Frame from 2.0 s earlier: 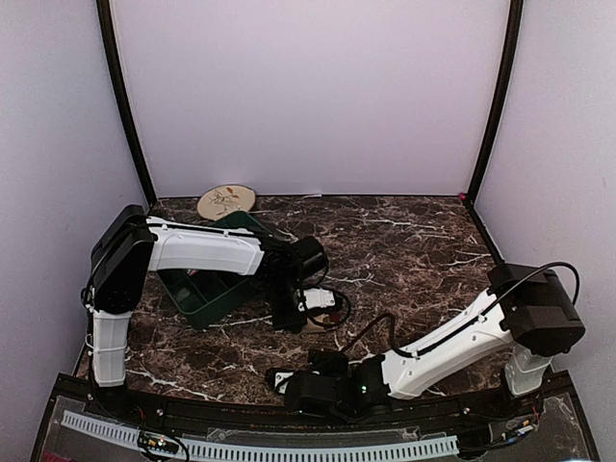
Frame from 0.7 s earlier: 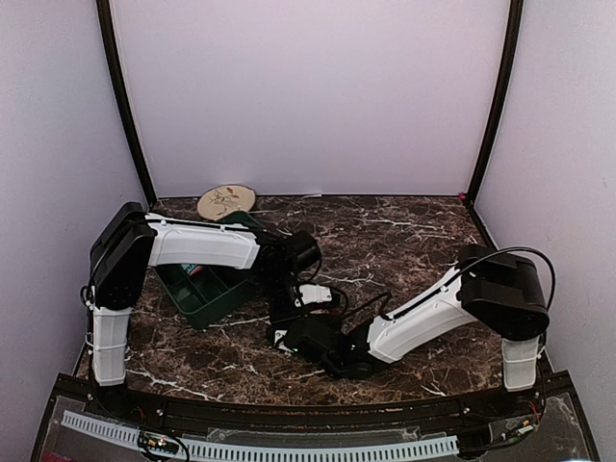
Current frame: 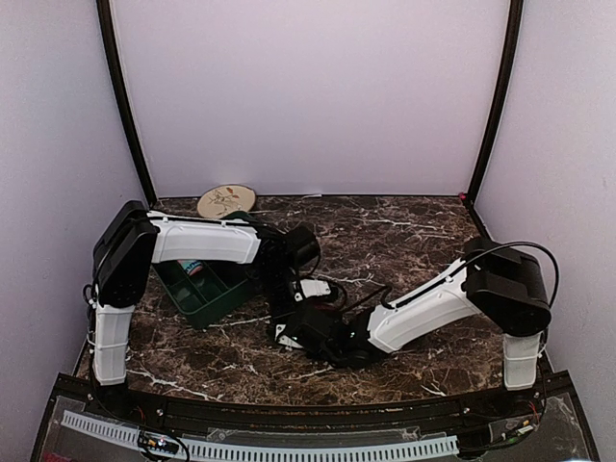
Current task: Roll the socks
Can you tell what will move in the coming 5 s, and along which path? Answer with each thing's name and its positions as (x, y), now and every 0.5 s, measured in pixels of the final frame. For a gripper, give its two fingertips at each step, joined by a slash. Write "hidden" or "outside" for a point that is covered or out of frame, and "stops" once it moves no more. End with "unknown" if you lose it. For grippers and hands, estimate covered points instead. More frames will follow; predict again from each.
tan striped sock: (321, 315) hidden hidden hidden hidden (315, 328) (323, 327) (324, 328) stops
robot's left gripper: (292, 322)/(295, 331) (282, 316)/(288, 327) (276, 313)/(284, 323) (275, 313)/(283, 323) (270, 314)/(280, 322) (263, 315)/(273, 323) (281, 325)/(289, 339) (298, 319)/(306, 342) (308, 313)/(311, 337) (317, 320)/(317, 343) (322, 322)/(321, 342)
robot's right gripper: (312, 326)/(312, 322) (313, 325)/(314, 321) (315, 326)/(316, 322) (315, 331)/(316, 328) (315, 337)/(317, 333) (318, 337)/(319, 334) (323, 332)/(324, 330) stops

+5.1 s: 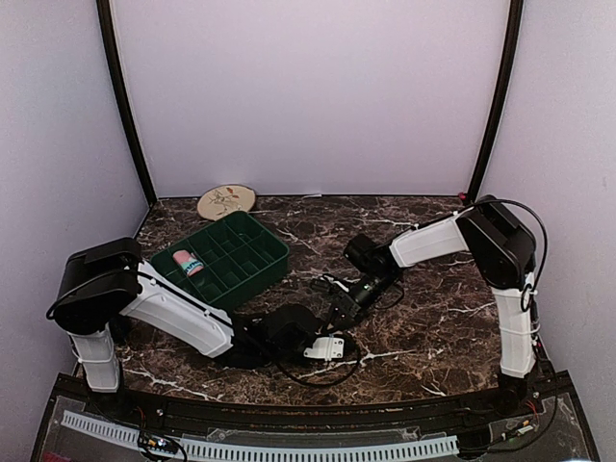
tan striped sock: (326, 332) hidden hidden hidden (346, 329) (346, 329) (351, 332) (354, 333) (354, 333) (356, 337) (361, 341)
robot's left gripper: (322, 323)/(321, 342) (325, 322)/(324, 342) (324, 334)/(324, 340) (326, 335)/(325, 340) (330, 334)/(329, 340) (331, 335)/(330, 341) (336, 335)/(336, 341) (340, 336)/(340, 342) (340, 331)/(340, 346) (340, 334)/(340, 352) (341, 350)/(341, 352)
robot's right gripper: (325, 335)/(326, 335) (327, 334)/(328, 335) (329, 335)/(330, 336) (330, 333)/(334, 335) (335, 331)/(341, 332) (336, 329)/(347, 330) (342, 329)/(354, 329) (350, 331)/(352, 331) (347, 333)/(349, 334) (345, 337)/(347, 338) (348, 340)/(350, 341)

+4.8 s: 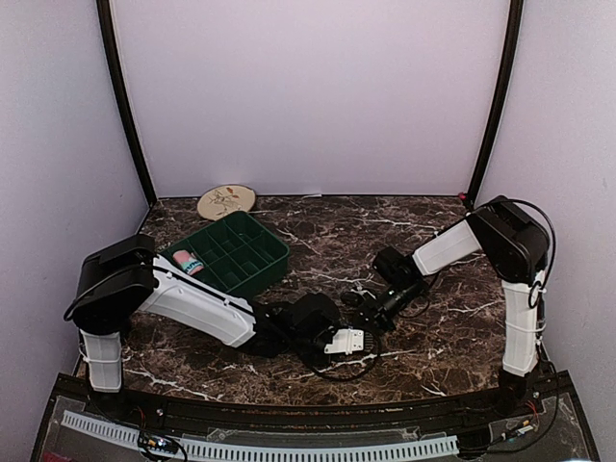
tan striped sock: (357, 341) (365, 343) (369, 345) (368, 349) (356, 352) (328, 332) (291, 287) (239, 283) (197, 281) (202, 284) (206, 287)
robot's left gripper: (341, 343)/(341, 354) (342, 352)/(342, 355) (355, 361)/(354, 365) (355, 358)/(355, 362) (343, 362)/(343, 365) (311, 334)/(313, 337) (285, 272)/(289, 274) (222, 249)/(226, 247) (192, 275)/(195, 272) (201, 274)/(204, 271) (203, 283)/(206, 281)
robot's right gripper: (347, 339)/(348, 341) (350, 337)/(355, 342) (354, 339)/(364, 342) (361, 333)/(371, 334) (366, 320)/(378, 319) (370, 308)/(383, 307) (373, 303)/(386, 302) (364, 293)/(376, 291) (355, 293)/(367, 291) (351, 292)/(364, 289) (349, 291)/(362, 288)

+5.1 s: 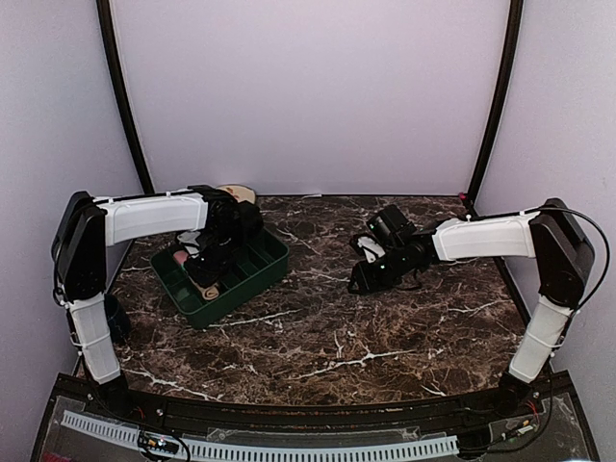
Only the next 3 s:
robot's left gripper: (203, 285)/(207, 282) (206, 290)/(209, 288) (208, 297)/(211, 294) (206, 302)/(215, 295) (204, 291)/(222, 278) (197, 245)/(218, 232) (149, 206)/(185, 205)
robot's right gripper: (349, 290)/(361, 288) (349, 291)/(362, 289) (350, 293)/(363, 291) (350, 293)/(363, 291) (343, 287)/(355, 284) (340, 279)/(353, 276) (376, 236)/(395, 235)

